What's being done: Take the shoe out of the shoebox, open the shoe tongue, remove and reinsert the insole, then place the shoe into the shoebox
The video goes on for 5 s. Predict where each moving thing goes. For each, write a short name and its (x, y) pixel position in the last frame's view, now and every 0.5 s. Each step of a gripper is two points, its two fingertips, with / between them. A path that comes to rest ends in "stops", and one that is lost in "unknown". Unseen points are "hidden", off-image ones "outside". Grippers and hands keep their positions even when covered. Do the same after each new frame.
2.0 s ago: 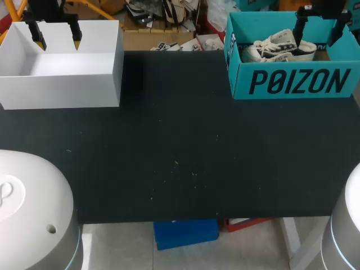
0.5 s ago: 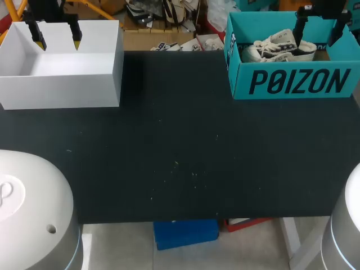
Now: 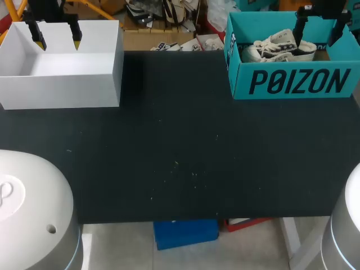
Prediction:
robot's right gripper: (298, 46)/(327, 46) (298, 46)/(327, 46) (298, 46)/(327, 46) (295, 45)/(321, 38) (297, 50)/(313, 33) (300, 51)/(303, 30) (301, 44)/(298, 32) (292, 45)/(291, 40) (288, 53)/(287, 47) (286, 59)/(285, 54) (283, 63)/(282, 62)

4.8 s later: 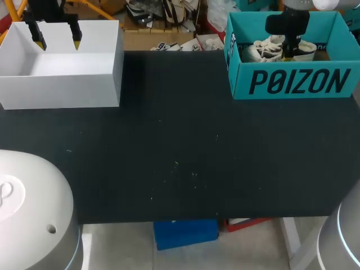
robot's right gripper: (284, 63)/(283, 59) (281, 67)/(280, 65) (278, 72)/(277, 69) (278, 72)/(277, 71) (283, 62)/(283, 62) (288, 52)/(288, 52) (287, 55)/(286, 50) (295, 50)/(294, 34) (296, 41)/(296, 31) (295, 41)/(295, 35) (293, 41)/(292, 36)

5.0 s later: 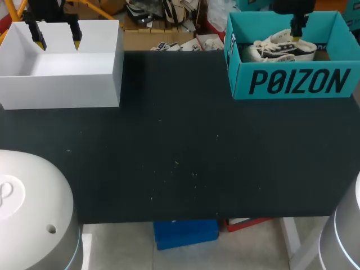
robot's right gripper: (293, 41)/(292, 36) (289, 49)/(288, 45) (284, 61)/(283, 57) (282, 63)/(282, 62) (285, 55)/(285, 55) (292, 39)/(292, 39) (297, 27)/(297, 27) (299, 27)/(299, 24) (300, 34)/(302, 16) (299, 37)/(299, 29) (293, 43)/(293, 37)

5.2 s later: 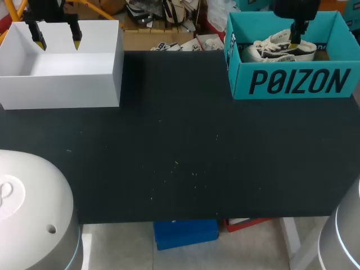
black and white canvas shoe: (283, 69) (283, 69) (283, 69) (283, 69) (283, 69) (285, 65) (292, 51) (293, 31) (283, 29) (257, 51) (215, 87)
robot's right gripper: (291, 48)/(291, 41) (289, 54)/(289, 49) (286, 59)/(285, 54) (283, 67)/(283, 63) (281, 70)/(281, 68) (282, 64)/(282, 64) (292, 45)/(292, 44) (298, 20)/(298, 20) (285, 9)/(285, 9) (252, 44)/(252, 43) (205, 84)/(205, 84)

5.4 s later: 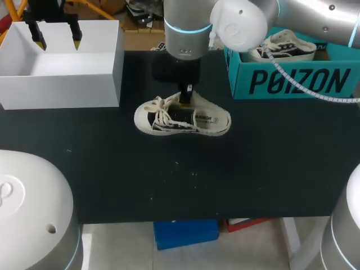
black and white canvas shoe: (182, 116) (175, 128) (169, 138) stops
robot's right gripper: (184, 106)/(184, 106) (174, 121)/(174, 121) (171, 129)/(171, 129) (174, 130)/(174, 122) (172, 115)/(173, 105) (185, 121)/(183, 97) (214, 123)/(209, 99) (215, 124)/(210, 100) (216, 124)/(210, 100) (216, 124)/(210, 99) (213, 124)/(207, 101)

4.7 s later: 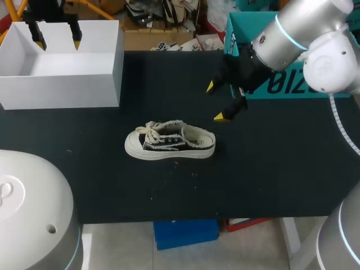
robot's left gripper: (46, 48)/(75, 48) (46, 48)/(75, 48) (46, 48)/(75, 48) (46, 48)/(75, 48) (46, 48)/(75, 48) (46, 48)/(75, 48) (46, 48)/(75, 48) (45, 48)/(74, 48) (58, 59)/(90, 62) (75, 73)/(107, 77) (71, 73)/(103, 77)
robot's right gripper: (215, 120)/(209, 96) (210, 130)/(206, 107) (206, 145)/(204, 121) (204, 150)/(202, 127) (202, 155)/(201, 133) (200, 157)/(199, 135) (198, 156)/(197, 135) stops

